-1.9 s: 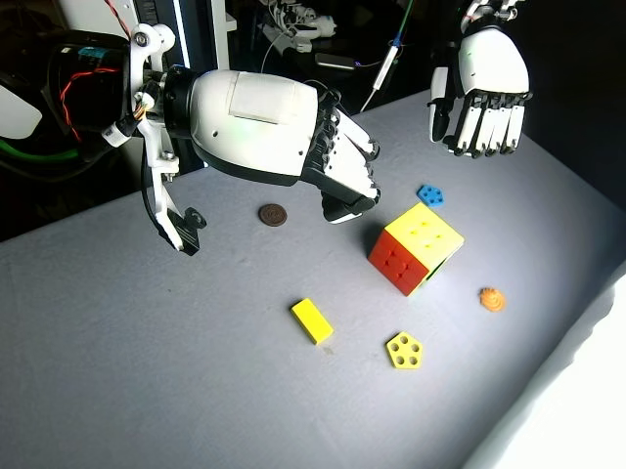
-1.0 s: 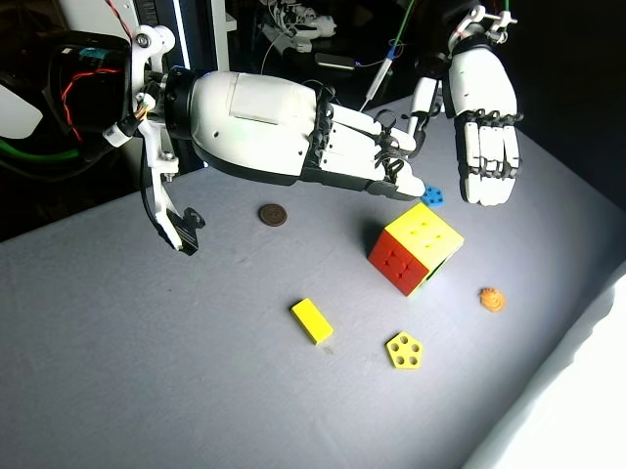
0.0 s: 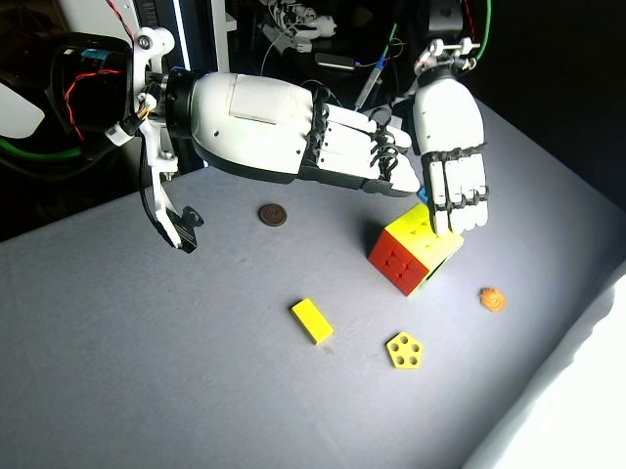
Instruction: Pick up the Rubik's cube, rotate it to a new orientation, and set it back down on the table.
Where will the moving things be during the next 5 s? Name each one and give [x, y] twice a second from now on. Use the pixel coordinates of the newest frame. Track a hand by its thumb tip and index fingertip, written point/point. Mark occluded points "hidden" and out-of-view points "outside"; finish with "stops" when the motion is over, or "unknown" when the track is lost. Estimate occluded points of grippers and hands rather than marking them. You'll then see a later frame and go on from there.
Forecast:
Rubik's cube: [415, 248] [415, 248] [415, 248] [415, 248] [416, 249] [417, 251] [418, 251] [417, 250] [412, 246] [404, 234] [410, 217]
left robot hand: [334, 120]/[410, 142] [333, 121]/[409, 142] [333, 121]/[408, 142] [332, 121]/[406, 141] [331, 122]/[405, 141] [330, 122]/[403, 142] [330, 122]/[402, 143] [330, 122]/[402, 143] [331, 125]/[407, 147] [336, 135]/[416, 160] [342, 139]/[409, 152]
right robot hand: [385, 178]/[440, 233] [393, 189]/[448, 245] [400, 201]/[455, 257] [403, 211]/[460, 267] [401, 217]/[460, 276] [400, 222]/[461, 283] [400, 224]/[464, 286] [399, 223]/[458, 281] [395, 217]/[444, 271] [391, 200]/[437, 260] [397, 177]/[448, 245]

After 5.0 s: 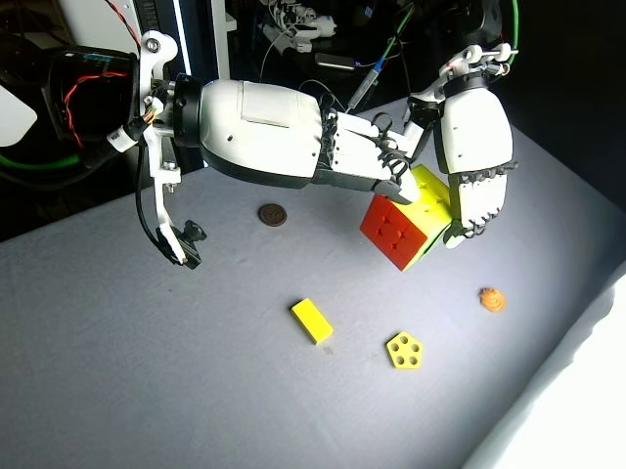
Rubik's cube: [410, 217] [417, 211] [421, 209] [420, 209] [420, 208] [420, 207] [420, 207] [420, 206] stops
left robot hand: [342, 139]/[409, 152] [340, 155]/[399, 171] [352, 164]/[407, 177] [352, 166]/[404, 177] [349, 168]/[400, 179] [345, 171]/[393, 180] [341, 173]/[385, 182] [339, 174]/[381, 183] [343, 176]/[385, 185] [344, 178]/[385, 188] [346, 180]/[386, 190]
right robot hand: [397, 177]/[448, 245] [400, 171]/[456, 239] [397, 172]/[458, 237] [396, 172]/[458, 237] [396, 172]/[458, 237] [396, 174]/[458, 237] [395, 175]/[458, 237] [396, 176]/[459, 236] [398, 177]/[462, 236] stops

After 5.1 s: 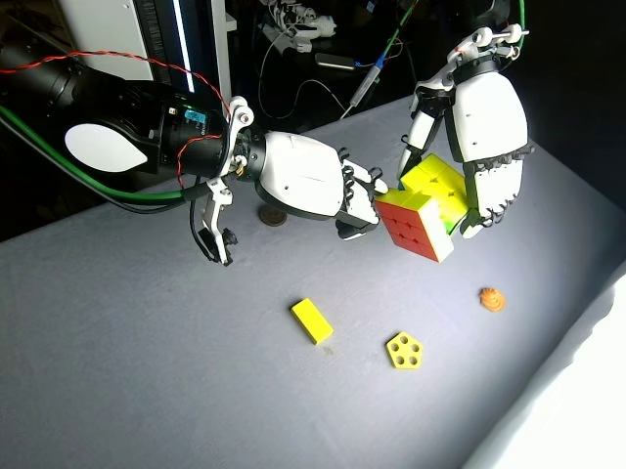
Rubik's cube: [425, 206] [428, 205] [431, 205] [433, 205] [435, 206] [436, 207] [424, 206] [420, 205] [420, 212] [404, 219] [389, 227]
left robot hand: [346, 181]/[386, 191] [350, 186]/[387, 195] [354, 190]/[391, 199] [359, 194]/[396, 202] [364, 196]/[400, 203] [365, 199]/[401, 205] [344, 190]/[384, 199] [318, 175]/[372, 197] [313, 170]/[375, 200] [319, 164]/[381, 192] [325, 157]/[387, 185]
right robot hand: [401, 178]/[466, 236] [403, 179]/[468, 235] [405, 179]/[471, 235] [407, 180]/[472, 235] [408, 180]/[474, 235] [408, 181]/[475, 235] [399, 177]/[464, 235] [395, 175]/[459, 235] [394, 182]/[463, 240] [384, 186]/[443, 246] [374, 190]/[423, 252]

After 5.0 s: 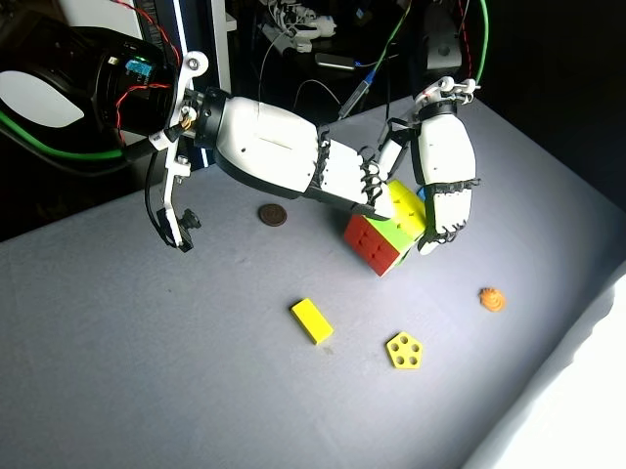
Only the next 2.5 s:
left robot hand: [325, 157]/[387, 185] [293, 145]/[382, 201] [291, 142]/[379, 196] stops
right robot hand: [374, 190]/[423, 252] [368, 192]/[413, 253] [366, 192]/[413, 252] [364, 188]/[426, 259] [345, 182]/[427, 253] [357, 169]/[451, 240]

